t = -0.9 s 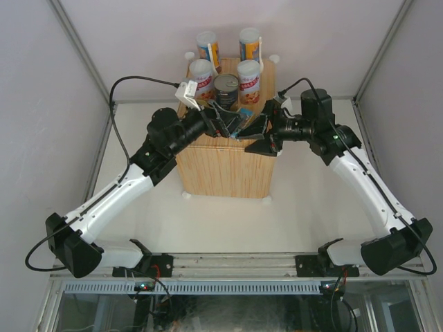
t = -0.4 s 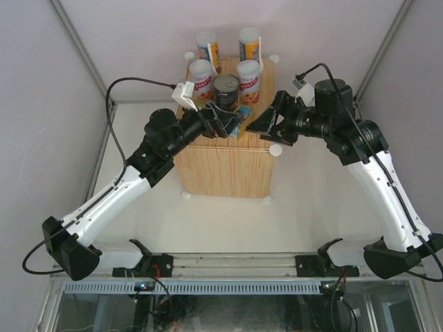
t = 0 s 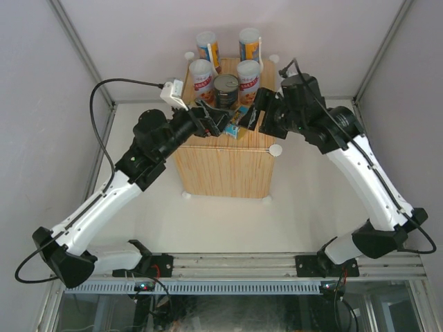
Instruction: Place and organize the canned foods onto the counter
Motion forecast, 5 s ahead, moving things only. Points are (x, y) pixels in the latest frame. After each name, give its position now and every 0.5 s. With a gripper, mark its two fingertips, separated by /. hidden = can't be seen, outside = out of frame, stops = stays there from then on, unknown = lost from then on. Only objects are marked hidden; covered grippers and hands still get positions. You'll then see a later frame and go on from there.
blue rectangular tin with gold lid: (237, 122) (236, 122) (235, 122) hidden hidden hidden hidden (242, 125) (245, 124) (248, 125) (249, 126)
robot's left gripper: (214, 110)/(233, 111) (193, 107)/(211, 108) (188, 112)/(207, 114) (183, 113)/(201, 116) (177, 114)/(195, 117) (176, 114)/(194, 117) (175, 113)/(194, 117) (175, 113)/(194, 116) (177, 113)/(196, 116) stops
robot's right gripper: (240, 124)/(258, 129) (229, 113)/(253, 121) (224, 118)/(250, 126) (223, 122)/(249, 129) (229, 122)/(246, 127) (232, 124)/(248, 129) (237, 131)/(250, 138) (237, 126)/(246, 136) (243, 124)/(248, 136) (246, 120)/(249, 135) (245, 119)/(249, 137)

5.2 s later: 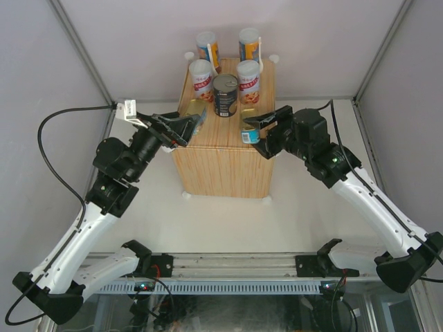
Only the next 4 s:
blue rectangular tin with gold lid: (250, 126) (249, 128) (247, 132) (246, 135) (247, 135) (247, 132) (246, 127) stops
robot's left gripper: (179, 112)/(197, 114) (178, 112)/(196, 114) (178, 112)/(196, 114) (178, 112)/(196, 114) (177, 112)/(196, 114) (178, 112)/(197, 114) (177, 111)/(196, 112) (152, 109)/(175, 105) (106, 142)/(129, 127)
robot's right gripper: (244, 122)/(248, 140) (244, 123)/(249, 143) (238, 129)/(245, 150) (242, 134)/(249, 155) (243, 138)/(249, 157) (244, 133)/(248, 144) (244, 128)/(247, 138) (267, 116)/(276, 127) (331, 149)/(350, 166)

